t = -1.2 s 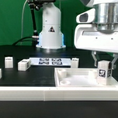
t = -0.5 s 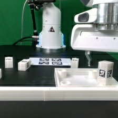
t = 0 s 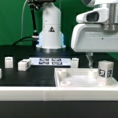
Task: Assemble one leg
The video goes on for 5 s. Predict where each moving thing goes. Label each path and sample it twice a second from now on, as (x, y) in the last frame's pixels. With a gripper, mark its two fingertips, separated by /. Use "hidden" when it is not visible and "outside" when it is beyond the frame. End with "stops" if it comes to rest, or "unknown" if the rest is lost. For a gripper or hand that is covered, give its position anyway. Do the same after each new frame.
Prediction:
gripper: (95, 68)/(117, 67) (96, 68)/(115, 66) (101, 68)/(109, 67) (100, 67)/(111, 68) (102, 67)/(112, 68) (100, 66)/(115, 69) (96, 66)/outside (95, 68)/(117, 68) (97, 69)/(116, 67) (100, 69)/(112, 68) (101, 68)/(111, 68)

